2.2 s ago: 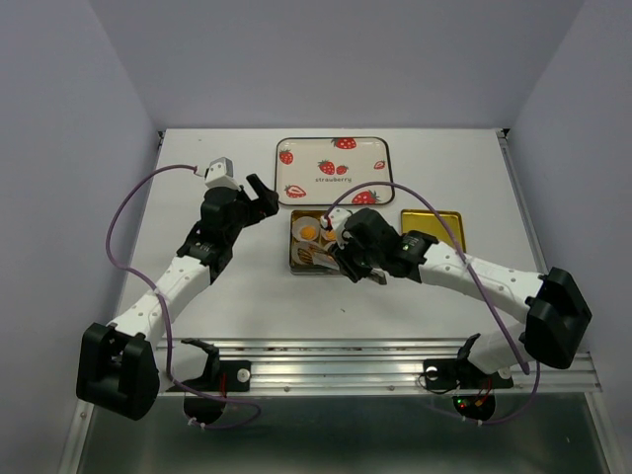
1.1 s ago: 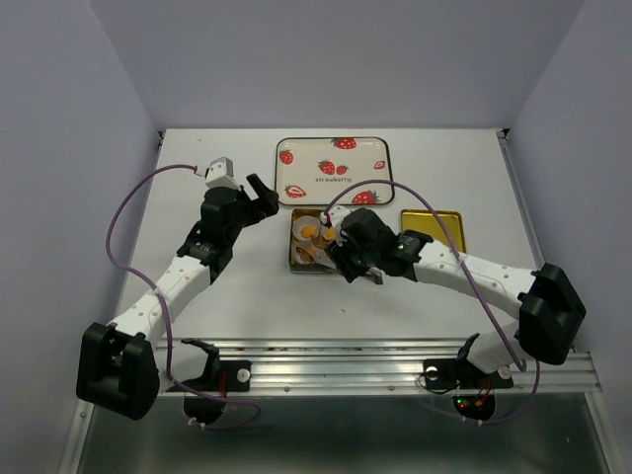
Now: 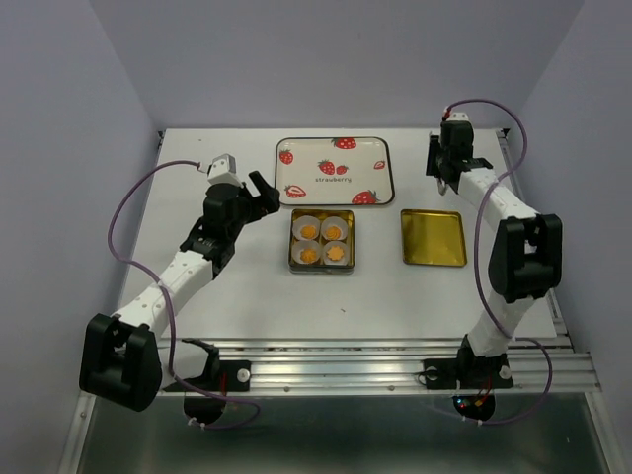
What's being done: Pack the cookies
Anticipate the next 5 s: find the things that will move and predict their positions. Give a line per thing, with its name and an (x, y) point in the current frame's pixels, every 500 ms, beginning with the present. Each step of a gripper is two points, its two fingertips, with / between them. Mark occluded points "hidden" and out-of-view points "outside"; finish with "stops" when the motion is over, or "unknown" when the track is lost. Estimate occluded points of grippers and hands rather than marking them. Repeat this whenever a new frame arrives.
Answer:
patterned tin lid with gold inside: (433, 237) (433, 236) (433, 234) (433, 234) (433, 234) (431, 234) (421, 223) (383, 203) (340, 202) (338, 209) (337, 216)
robot's right gripper: (436, 166)/(449, 167) (432, 179)/(445, 178) (426, 176)/(449, 174) (428, 178)/(458, 178) (390, 228)/(415, 224) (392, 239)/(407, 237) (399, 236)/(399, 236) (364, 203)/(364, 203) (338, 204)/(338, 204) (338, 211)/(338, 211) (338, 212)/(338, 212)

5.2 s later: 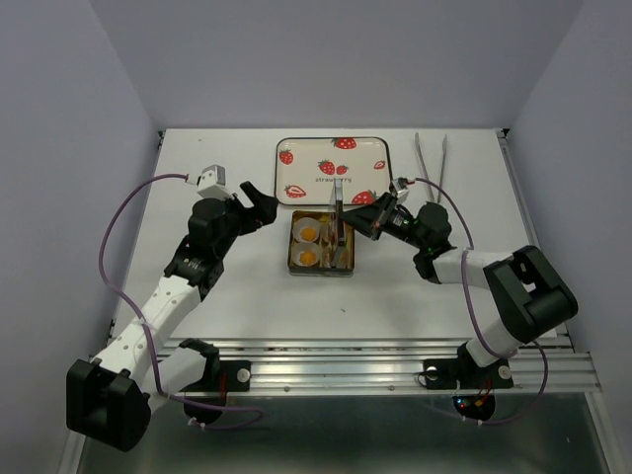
patterned tin lid with gold inside: (337, 219) (337, 222) (331, 222) (327, 227) (332, 232) (344, 235) (347, 237) (345, 200) (344, 175) stops
robot's left gripper: (249, 208)/(276, 199) (252, 211)/(279, 203) (255, 213)/(282, 204) (257, 213)/(284, 205) (261, 214)/(288, 206) (263, 218)/(290, 209) (276, 232)/(291, 229) (285, 242)/(285, 242) (286, 247)/(288, 246) (272, 238)/(300, 232) (285, 175)/(313, 169)
robot's right gripper: (339, 213)/(339, 213) (344, 209)/(344, 209) (342, 210)/(342, 210) (338, 214)/(338, 214) (348, 213)/(347, 219) (358, 212)/(360, 218) (358, 223)/(362, 230) (360, 226)/(365, 233) (359, 233)/(365, 240) (364, 204)/(378, 214) (362, 163)/(386, 169)

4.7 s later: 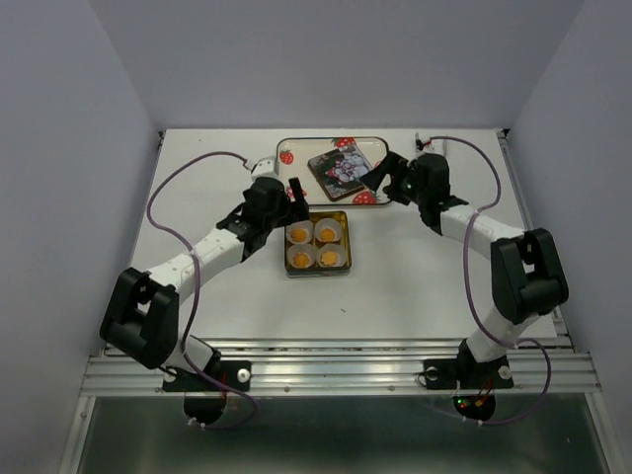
patterned tin lid with gold inside: (344, 172) (344, 172) (345, 172) (345, 173) (343, 175) (360, 178) (361, 177) (361, 177) (360, 176) (357, 173) (353, 164)
robot's left gripper: (276, 211)/(306, 205) (292, 169)/(319, 163) (311, 176)/(333, 172) (315, 177)/(324, 175) (311, 179)/(320, 176) (336, 192)/(342, 189) (338, 191)/(345, 189) (341, 184)/(348, 182) (332, 191)/(341, 189) (335, 186)/(339, 185) (327, 179)/(330, 178)
robot's right gripper: (363, 178)/(385, 188) (357, 167)/(381, 170) (354, 175)/(377, 175) (353, 170)/(372, 176) (354, 167)/(366, 174) (334, 169)/(344, 174) (371, 172)/(391, 184) (375, 176)/(398, 186) (370, 183)/(394, 191) (364, 182)/(388, 190) (359, 164)/(379, 174)

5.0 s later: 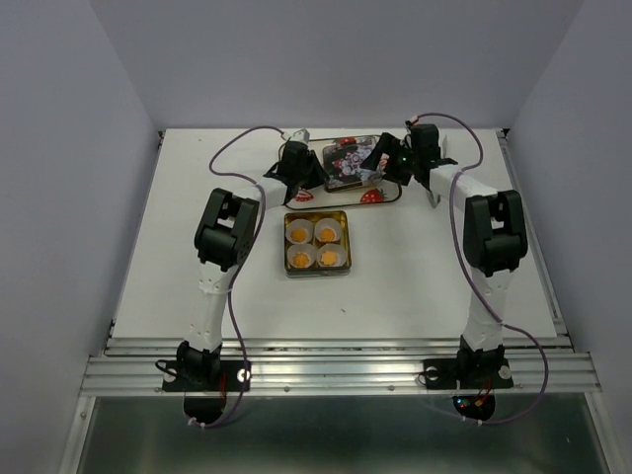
patterned tin lid with gold inside: (353, 164) (356, 168) (358, 169) (359, 169) (358, 170) (352, 168) (345, 164) (342, 164) (347, 178) (376, 199) (393, 193)
strawberry print tray: (340, 172) (340, 172) (340, 172) (340, 172) (339, 172) (338, 172) (338, 173) (338, 173) (340, 174) (350, 179) (353, 180)
robot's left gripper: (327, 180)/(330, 179) (361, 204)/(363, 204) (362, 210)/(365, 210) (335, 186)/(355, 182) (329, 177)/(348, 173) (323, 176)/(337, 173) (318, 174)/(331, 169) (317, 174)/(329, 168) (329, 177)/(339, 174) (384, 196)/(393, 196) (379, 191)/(387, 191)
robot's right gripper: (359, 166)/(379, 176) (350, 172)/(369, 181) (377, 183)/(398, 196) (367, 158)/(391, 163) (362, 167)/(385, 168) (356, 161)/(373, 169) (356, 151)/(367, 160) (356, 148)/(364, 155) (354, 178)/(365, 186) (372, 212)/(386, 225) (386, 206)/(388, 209)

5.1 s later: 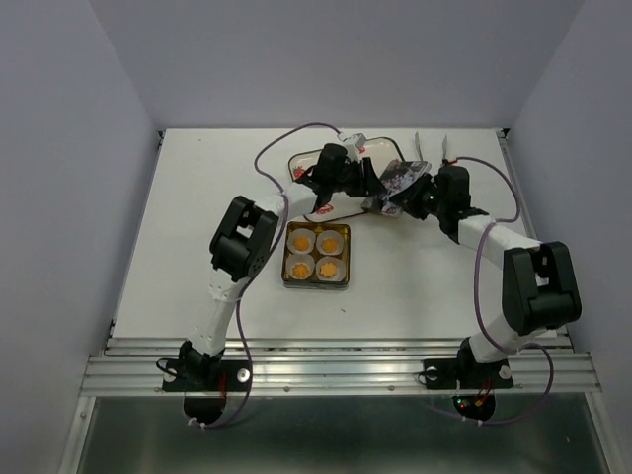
patterned tin lid with gold inside: (397, 189) (382, 183) (350, 203) (338, 235) (334, 252) (332, 254) (327, 253) (321, 255) stops
robot's left gripper: (377, 190)/(386, 190) (332, 173)/(349, 170) (273, 207)/(297, 199) (268, 229)/(292, 219) (271, 232)/(294, 223) (275, 238)/(297, 228) (276, 243)/(299, 234) (279, 246)/(301, 237) stops
robot's right gripper: (391, 198)/(394, 200) (380, 195)/(382, 196) (352, 221)/(352, 221) (348, 248)/(348, 249) (345, 259)/(345, 261) (344, 262)/(345, 268) (343, 247)/(348, 252) (346, 255)/(353, 260) stops

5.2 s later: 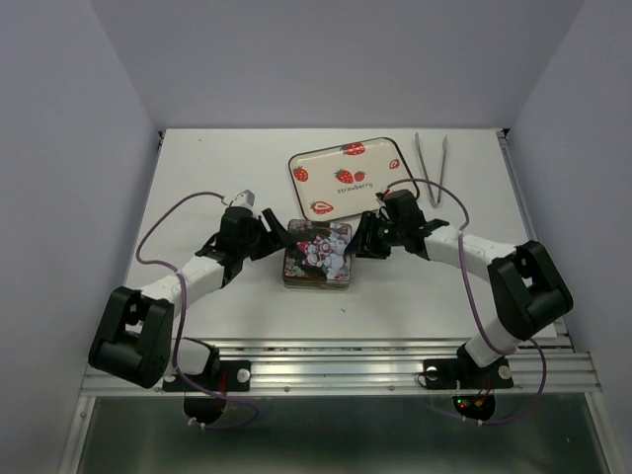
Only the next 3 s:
robot's left gripper: (273, 244)/(292, 236) (290, 222)/(297, 220) (299, 235)/(301, 234) (280, 236)/(287, 233) (267, 243)/(274, 239) (273, 246)/(279, 242) (266, 248)/(284, 239)
robot's right gripper: (344, 251)/(355, 255) (338, 213)/(342, 214) (330, 229)/(333, 229) (317, 238)/(320, 237) (303, 231)/(305, 231) (295, 231)/(296, 230) (312, 223)/(325, 219)

